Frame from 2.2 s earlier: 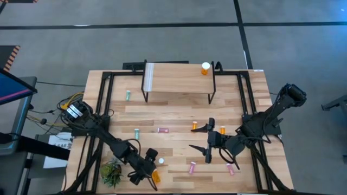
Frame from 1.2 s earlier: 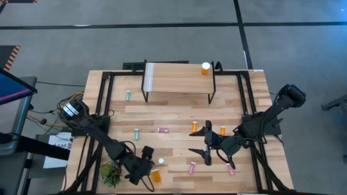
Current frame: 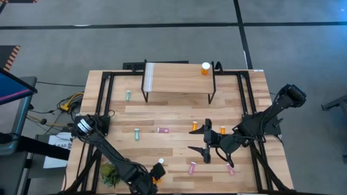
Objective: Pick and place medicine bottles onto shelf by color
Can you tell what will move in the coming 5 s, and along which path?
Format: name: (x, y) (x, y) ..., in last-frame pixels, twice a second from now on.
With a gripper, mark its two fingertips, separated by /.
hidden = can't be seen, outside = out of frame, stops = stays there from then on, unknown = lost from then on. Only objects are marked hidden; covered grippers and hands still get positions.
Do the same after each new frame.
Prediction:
large orange pill bottle with white cap: (156, 177) (157, 176) (157, 175) (157, 175) (158, 172) (160, 163) (161, 151) (163, 138) (164, 134) (164, 132) (165, 130)
robot's left gripper: (158, 178)/(150, 184) (159, 174)/(152, 179) (158, 173)/(151, 179) (158, 172)/(155, 176) (163, 171)/(159, 176) (158, 156)/(156, 164) (149, 135)/(148, 144) (165, 131)/(165, 140) (168, 127)/(168, 136) stops
robot's right gripper: (188, 147)/(189, 133) (188, 147)/(189, 133) (188, 147)/(189, 133) (188, 147)/(189, 133) (188, 147)/(189, 133) (189, 150)/(190, 134) (191, 132)/(190, 117) (178, 135)/(176, 120) (172, 136)/(171, 120) (170, 136)/(169, 120) (170, 136)/(169, 117)

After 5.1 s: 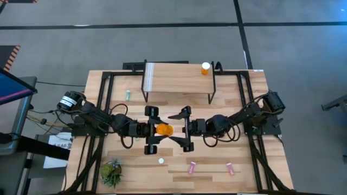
large orange pill bottle with white cap: (165, 130) (167, 129) (165, 129) (167, 131) (168, 130) (168, 130) (167, 130) (166, 129) (169, 126) (180, 118) (193, 108)
robot's left gripper: (169, 125)/(169, 134) (170, 125)/(171, 134) (168, 125)/(168, 134) (170, 126)/(170, 135) (170, 126)/(170, 135) (171, 125)/(170, 137) (168, 125)/(170, 138) (159, 128)/(162, 140) (152, 132)/(156, 143) (155, 131)/(159, 141) (161, 125)/(165, 135)
robot's right gripper: (169, 137)/(168, 117) (169, 138)/(168, 118) (171, 140)/(170, 122) (170, 138)/(168, 122) (169, 137)/(168, 123) (169, 136)/(168, 125) (169, 135)/(168, 125) (169, 136)/(168, 125) (171, 132)/(171, 123) (186, 120)/(187, 112) (197, 112)/(200, 105)

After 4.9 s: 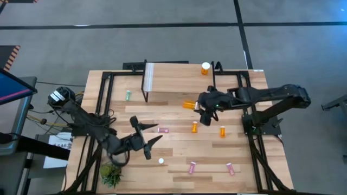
large orange pill bottle with white cap: (191, 105) (201, 119) (207, 127) (209, 131) (209, 132) stops
robot's left gripper: (159, 125)/(163, 135) (168, 123)/(170, 134) (168, 124)/(170, 134) stops
robot's right gripper: (195, 111)/(197, 103) (204, 124)/(206, 117) (215, 135)/(217, 129) (217, 139)/(219, 132) (211, 138)/(213, 131) (210, 138)/(212, 130) (211, 138)/(213, 130) (215, 139)/(217, 131) (215, 139)/(217, 131) (213, 139)/(215, 131) (208, 140)/(210, 132)

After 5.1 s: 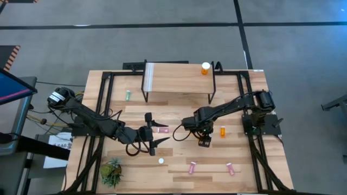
robot's left gripper: (169, 126)/(170, 137) (169, 127)/(170, 137) (169, 127)/(170, 137) (169, 126)/(170, 137) (169, 126)/(170, 137) (169, 127)/(170, 137) (169, 127)/(170, 137) (169, 126)/(170, 137) (169, 127)/(170, 137) (168, 128)/(169, 138) (159, 133)/(160, 144)
robot's right gripper: (208, 140)/(210, 132) (216, 139)/(218, 131) (216, 139)/(218, 131) (217, 138)/(220, 130) (217, 138)/(220, 130) (215, 139)/(218, 131) (215, 140)/(218, 132) (215, 142)/(219, 130) (218, 142)/(221, 129) (205, 141)/(207, 127) (211, 148)/(212, 134)

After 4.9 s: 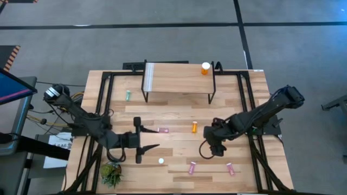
robot's left gripper: (159, 133)/(160, 144) (153, 131)/(153, 139) (152, 132)/(152, 141) (144, 125)/(144, 134) stops
robot's right gripper: (210, 148)/(211, 134) (212, 137)/(215, 125) (215, 140)/(217, 129) (211, 140)/(214, 129) (210, 143)/(213, 131) (210, 141)/(212, 130) (210, 141)/(213, 129) (210, 140)/(212, 129) (212, 138)/(213, 131) (213, 137)/(214, 130) (208, 128)/(210, 121)

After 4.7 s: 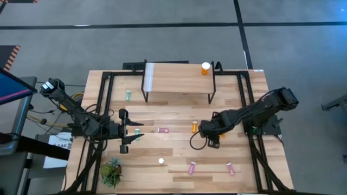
large orange pill bottle with white cap: hidden hidden hidden (205, 73) hidden hidden hidden (204, 80) stops
robot's right gripper: (212, 136)/(213, 129) (206, 119)/(208, 112) (203, 94)/(206, 88) (205, 83)/(209, 78) (203, 81)/(207, 76) (202, 81)/(206, 76) (203, 83)/(209, 77) (204, 78)/(211, 71) (208, 91)/(215, 81) (202, 135)/(206, 122) (193, 147)/(196, 135)

